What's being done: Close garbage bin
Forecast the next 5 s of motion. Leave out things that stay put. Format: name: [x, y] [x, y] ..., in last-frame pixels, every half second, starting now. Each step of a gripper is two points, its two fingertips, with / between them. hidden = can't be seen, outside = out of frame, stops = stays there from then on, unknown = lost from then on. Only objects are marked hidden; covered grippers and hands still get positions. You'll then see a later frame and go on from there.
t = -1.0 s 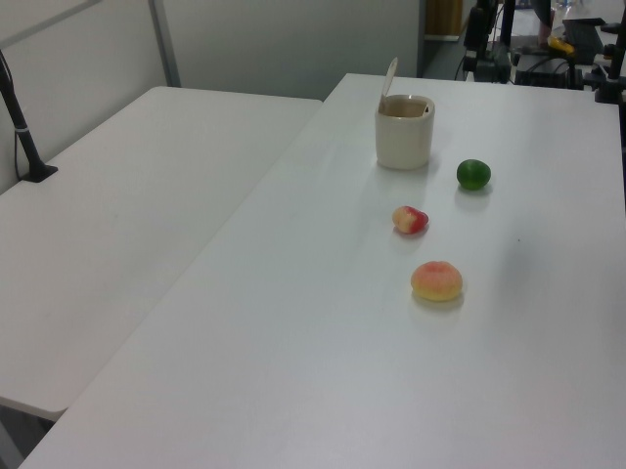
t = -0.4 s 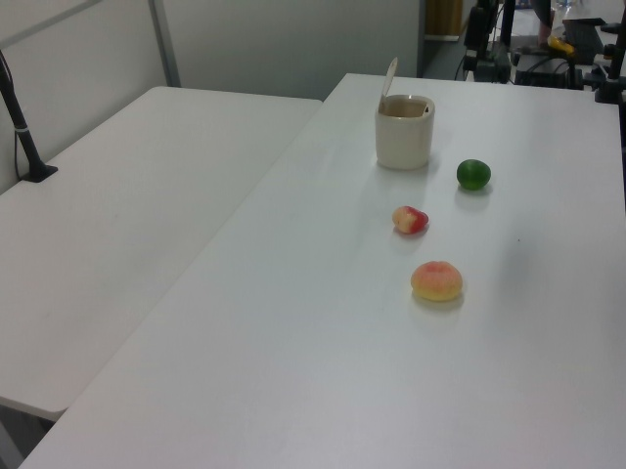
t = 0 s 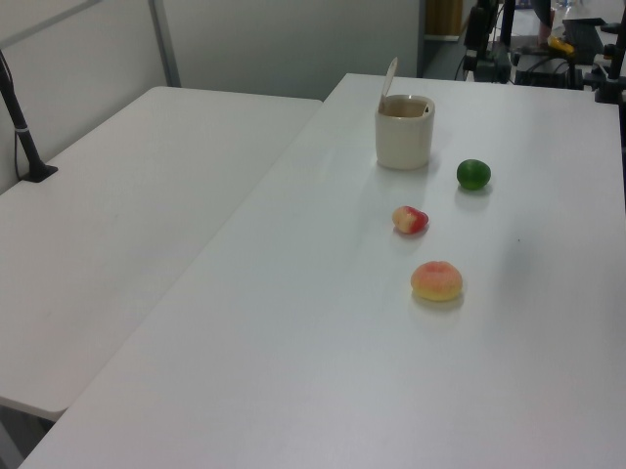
gripper: [479, 54]/[471, 68] [479, 55]/[471, 69] [475, 66]/[472, 71] [473, 69]/[473, 69] [464, 65]/[464, 66] [436, 56]/[436, 56] [405, 38]/[405, 38] [389, 36]/[389, 36] [381, 44]/[381, 44] [382, 54]/[382, 54] [394, 70]/[394, 70]

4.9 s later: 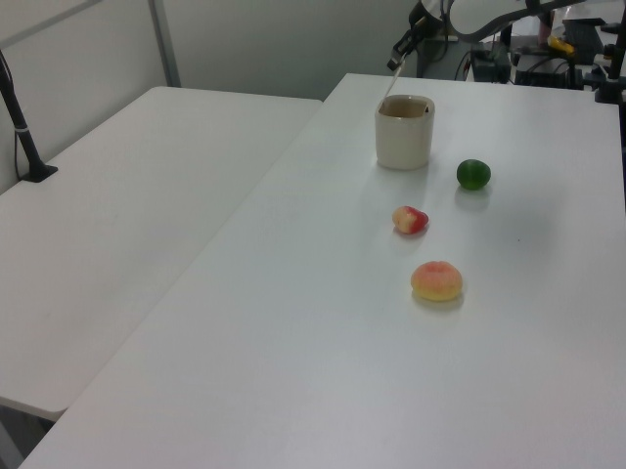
gripper: [392, 68]/[391, 68] [407, 80]/[407, 80] [419, 93]/[419, 93] [424, 103]/[424, 103] [425, 105]/[425, 105] [425, 97]/[425, 98] [449, 66]/[440, 73] [475, 43]/[455, 51] [491, 35]/[472, 43] [491, 41]/[477, 52] [487, 46]/[482, 60]

